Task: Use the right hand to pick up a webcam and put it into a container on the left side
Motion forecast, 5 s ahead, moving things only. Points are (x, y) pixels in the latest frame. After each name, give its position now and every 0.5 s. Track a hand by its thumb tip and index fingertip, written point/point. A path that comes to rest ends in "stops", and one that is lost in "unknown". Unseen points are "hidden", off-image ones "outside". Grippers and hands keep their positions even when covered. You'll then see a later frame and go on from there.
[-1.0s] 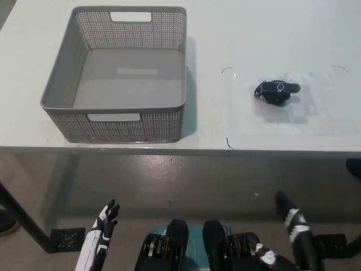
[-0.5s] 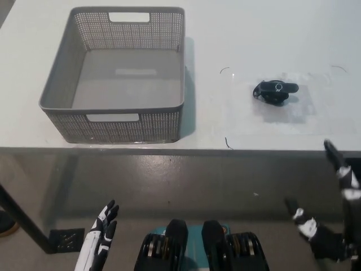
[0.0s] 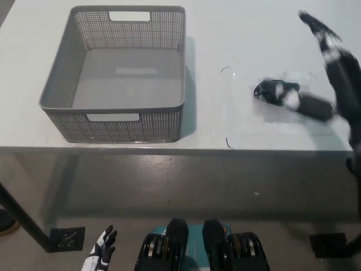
black webcam with cable: (277, 92) (277, 92) (277, 92) (277, 92) (277, 92) (278, 90) (287, 83) (289, 56) (283, 4) hidden (107, 5)
left robot hand: (113, 247)/(116, 231) (114, 246)/(117, 230) (111, 238)/(114, 223) (111, 236)/(113, 217) (109, 234)/(114, 214) (111, 231)/(116, 211) (113, 229)/(116, 208) (113, 228)/(117, 209) (118, 231)/(121, 214) (128, 235)/(134, 219) (137, 240)/(134, 218)
right robot hand: (265, 86)/(300, 14) (235, 45)/(259, 1) (245, 58)/(265, 20) (255, 72)/(273, 38) (262, 99)/(278, 70) (262, 108)/(278, 79) (281, 96)/(290, 71) (283, 68)/(292, 45) (276, 15)/(285, 0) outside (102, 12)/(110, 3)

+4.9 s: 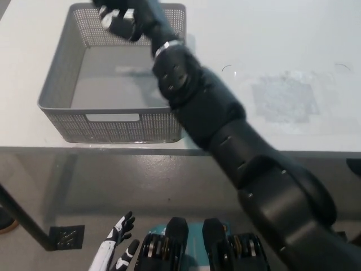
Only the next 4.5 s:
black webcam with cable: (107, 1) (104, 28) (107, 54) (128, 86) (142, 104) stops
left robot hand: (138, 241)/(134, 218) (135, 238)/(135, 215) (134, 236)/(134, 213) (137, 236)/(134, 212) (141, 233)/(136, 209) (144, 232)/(138, 209) (140, 229)/(134, 206) (122, 220)/(125, 198) (115, 217)/(120, 196) (114, 232)/(120, 212)
right robot hand: (102, 8)/(110, 0) (101, 40)/(108, 19) (105, 69)/(110, 39) (112, 92)/(120, 57) (109, 81)/(122, 37) (122, 36)/(155, 8) (171, 45)/(217, 11) (230, 140)/(265, 77) (239, 221)/(270, 177) (236, 246)/(265, 203)

